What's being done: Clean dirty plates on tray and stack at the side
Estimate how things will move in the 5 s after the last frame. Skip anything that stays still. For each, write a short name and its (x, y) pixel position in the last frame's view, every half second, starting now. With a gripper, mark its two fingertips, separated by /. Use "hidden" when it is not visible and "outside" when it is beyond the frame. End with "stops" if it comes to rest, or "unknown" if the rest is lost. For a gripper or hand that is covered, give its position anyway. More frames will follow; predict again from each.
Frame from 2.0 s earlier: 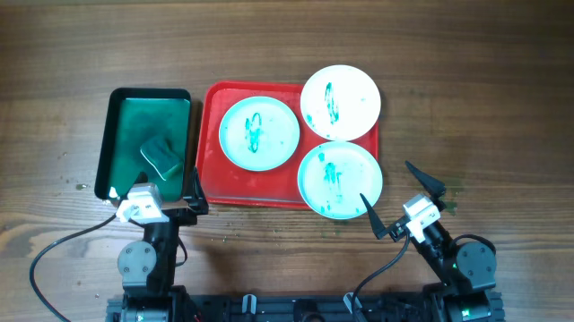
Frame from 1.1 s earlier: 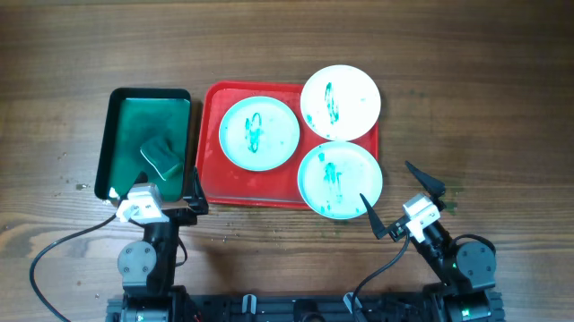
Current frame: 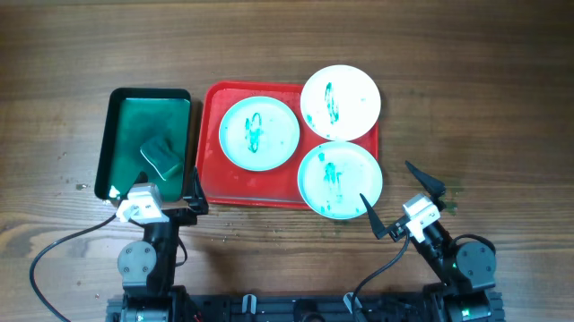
green sponge: (161, 157) (161, 157) (161, 157) (161, 157) (161, 157) (161, 157) (161, 157) (162, 158) (164, 158) (165, 157) (199, 132)
robot's left gripper: (146, 172)/(192, 168) (146, 172)/(192, 168) (148, 166)/(194, 165) (119, 108)/(172, 97) (168, 94)/(212, 84) (115, 132)/(153, 98) (123, 144)/(149, 118) (142, 162)/(162, 145) (154, 154)/(168, 141) (164, 159)/(164, 159) (200, 121)/(200, 121)
robot's right gripper: (362, 193)/(404, 163) (362, 193)/(404, 163) (362, 193)/(404, 162) (361, 151)/(405, 112) (341, 95)/(377, 81) (292, 115)/(305, 114) (296, 132)/(297, 132) (290, 131)/(291, 131) stops

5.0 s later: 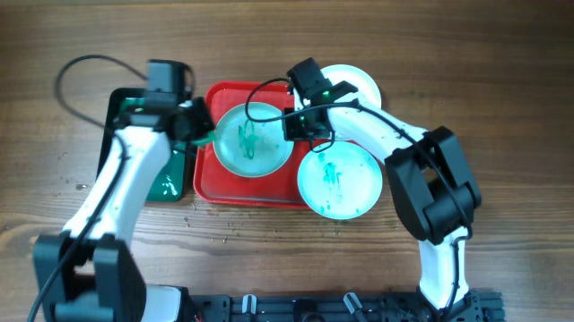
green sponge: (199, 132) (239, 136) (257, 139) (243, 139) (261, 128) (236, 130) (246, 122) (193, 109) (162, 77) (170, 79) (187, 78)
pale mint plate: (254, 140) (257, 138) (255, 143) (250, 146) (247, 139) (241, 139) (240, 142) (252, 139) (265, 124) (265, 117) (331, 120)
robot's left gripper: (200, 121)/(200, 121) (243, 131)/(243, 131) (254, 125)/(254, 124) (255, 167)/(256, 167) (267, 130)/(267, 130) (246, 133)/(247, 133) (238, 118)/(238, 118) (178, 71)/(178, 71) (156, 67)/(156, 67) (156, 67)/(156, 67) (186, 61)/(186, 61)
robot's right gripper: (291, 133)/(291, 133) (293, 131)/(293, 131) (290, 131)/(290, 131) (286, 135)/(286, 135) (285, 130)/(286, 130) (280, 135)/(281, 134) (276, 138)/(276, 138) (290, 137)/(290, 137) (294, 105)/(294, 105) (287, 81)/(287, 81) (362, 95)/(362, 95)

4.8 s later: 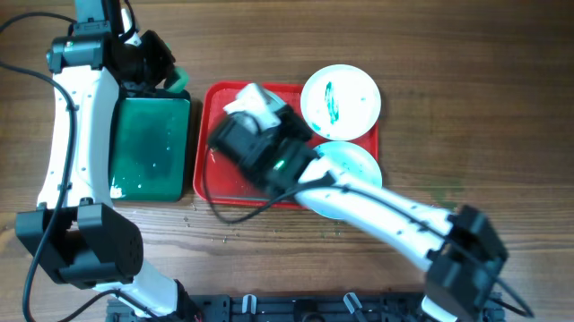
green sponge: (176, 80) (203, 76) (206, 78) (208, 80) (208, 85) (216, 104) (232, 138) (248, 152) (262, 151) (263, 146) (254, 140)
pale mint plate: (265, 121) (431, 120) (426, 136) (425, 145) stops
light blue plate: (340, 180) (340, 180) (340, 180) (338, 180) (289, 173) (253, 159) (252, 150) stops
robot's left gripper: (172, 67)/(172, 67) (198, 62)/(198, 62) (197, 64)/(198, 64) (203, 67)/(204, 67) (203, 69)/(204, 69) (204, 81)/(204, 81) (241, 148)/(241, 148) (269, 141)/(270, 141) (253, 148)/(254, 148) (227, 142)/(227, 142) (282, 156)/(282, 156)
robot's right gripper: (290, 109)/(290, 108) (474, 134)/(475, 134) (431, 157)/(443, 166) (369, 177)/(379, 178) (341, 176)/(342, 176) (287, 149)/(287, 149) stops

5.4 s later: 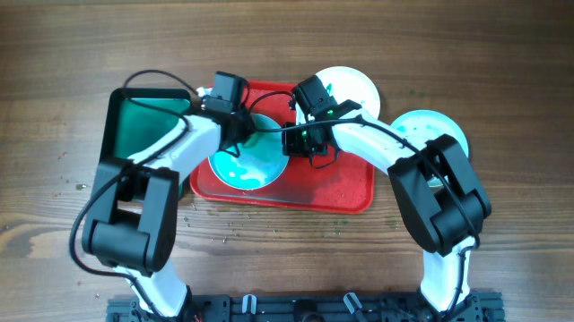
green sponge: (247, 134) (201, 125) (201, 113) (201, 112) (203, 113) (204, 114) (205, 114) (206, 118) (207, 121) (222, 125) (257, 134)
light blue plate: (248, 151) (269, 146) (284, 125) (278, 120) (371, 109) (431, 120) (426, 147) stops
white plate: (340, 105) (340, 105) (340, 105) (340, 105) (340, 105) (340, 105) (335, 109) (310, 133) (292, 150) (283, 147) (274, 135)
robot's left gripper: (239, 130)/(239, 130) (190, 109)/(190, 109) (192, 99)/(192, 99) (192, 98)/(192, 98) (193, 99)/(193, 99) (195, 103)/(196, 103) (196, 100)/(196, 100) (198, 109)/(198, 109) (198, 110)/(198, 110) (198, 113)/(199, 113) (255, 123)/(255, 123)
robot's right gripper: (286, 150)/(287, 150) (305, 149)/(305, 149) (314, 127)/(315, 127) (315, 120)/(315, 120) (393, 106)/(393, 106) (474, 163)/(474, 163) (415, 109)/(434, 119) (359, 133)/(367, 137) (311, 148)/(333, 146) (318, 139)/(318, 139) (310, 143)/(310, 143)

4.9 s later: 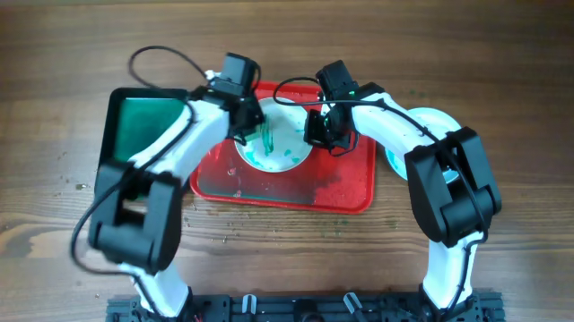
green sponge: (251, 131) (281, 146) (261, 134) (280, 132) (268, 125) (211, 112) (198, 108) (200, 108) (201, 110) (202, 113) (172, 130)
white plate: (274, 134) (274, 136) (272, 134) (271, 138) (268, 141) (264, 144) (285, 133) (310, 103) (367, 118) (431, 145) (431, 145)
robot's left gripper: (246, 119)/(246, 119) (289, 148)/(289, 148) (248, 129)/(248, 129) (297, 152)/(297, 152) (270, 118)/(270, 118) (209, 111)/(209, 111) (199, 97)/(199, 97) (201, 96)/(201, 96) (201, 100)/(201, 100) (202, 102)/(202, 101) (174, 108)/(174, 108)
robot's right gripper: (310, 143)/(310, 143) (310, 143)/(310, 143) (307, 143)/(308, 143) (306, 145)/(306, 145) (305, 145)/(306, 145) (301, 150)/(301, 150) (347, 120)/(347, 120) (342, 106)/(342, 106) (356, 126)/(356, 126) (475, 158)/(478, 160) (387, 126)/(415, 134)

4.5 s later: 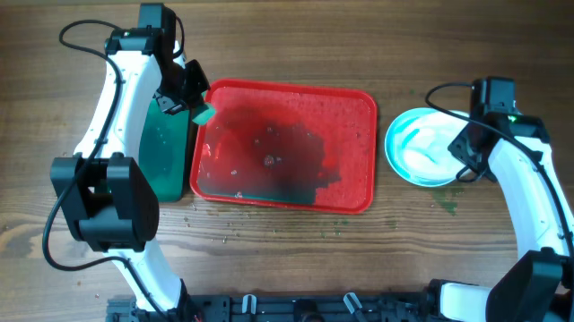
green sponge: (202, 113) (172, 130) (154, 144) stops
robot's left gripper: (202, 102)/(202, 101) (174, 108)/(174, 108) (122, 155)/(156, 129) (125, 147)/(158, 119) (125, 147)/(158, 119) (125, 147)/(158, 119) (125, 147)/(158, 119) (113, 131)/(148, 100) (142, 132)/(187, 128) (164, 167)/(211, 175) (162, 166)/(210, 174)
robot's right gripper: (475, 158)/(478, 160) (387, 126)/(415, 134) (346, 136)/(376, 136) (373, 80)/(425, 76) (425, 111)/(485, 104) (386, 174)/(435, 154) (382, 177)/(429, 158) stops

